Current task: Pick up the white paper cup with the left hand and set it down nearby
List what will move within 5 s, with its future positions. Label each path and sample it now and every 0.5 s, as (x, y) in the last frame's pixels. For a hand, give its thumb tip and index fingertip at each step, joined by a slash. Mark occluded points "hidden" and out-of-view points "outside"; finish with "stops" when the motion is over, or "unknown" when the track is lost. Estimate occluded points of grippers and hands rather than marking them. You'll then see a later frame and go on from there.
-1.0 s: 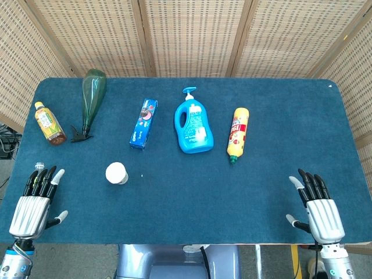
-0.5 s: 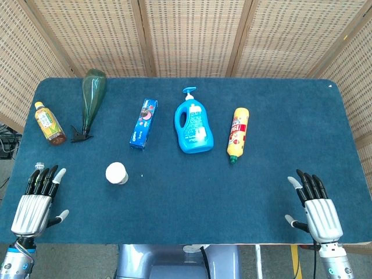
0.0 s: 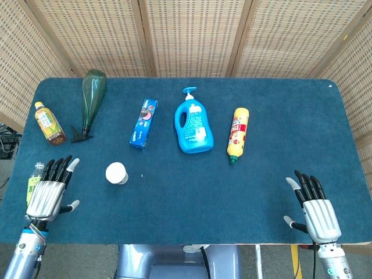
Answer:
white paper cup: (117, 173) (117, 173) (117, 173) (119, 173) (129, 171) (141, 175) (141, 180) stops
left robot hand: (78, 201)/(78, 159) (99, 191)/(104, 150) (115, 187)/(122, 154) (121, 183)/(124, 159) (130, 179)/(132, 160) (142, 182)/(144, 165) (141, 189)/(145, 168) (134, 190)/(138, 164) (136, 192)/(143, 165) (142, 195)/(150, 169) (144, 192)/(152, 171)

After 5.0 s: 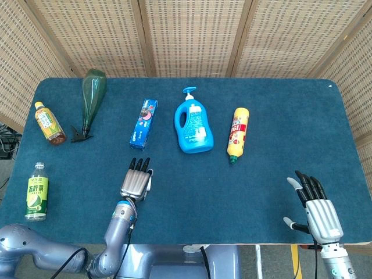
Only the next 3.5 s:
white paper cup: (139, 181) (141, 179) (147, 177) (146, 182) (138, 184) stops
left robot hand: (144, 192)/(152, 171) (148, 189)/(152, 169) (153, 184)/(155, 165) (151, 190)/(153, 172) (139, 192)/(142, 169) (130, 184)/(128, 148) (92, 195)/(92, 159) (67, 209)/(67, 173)

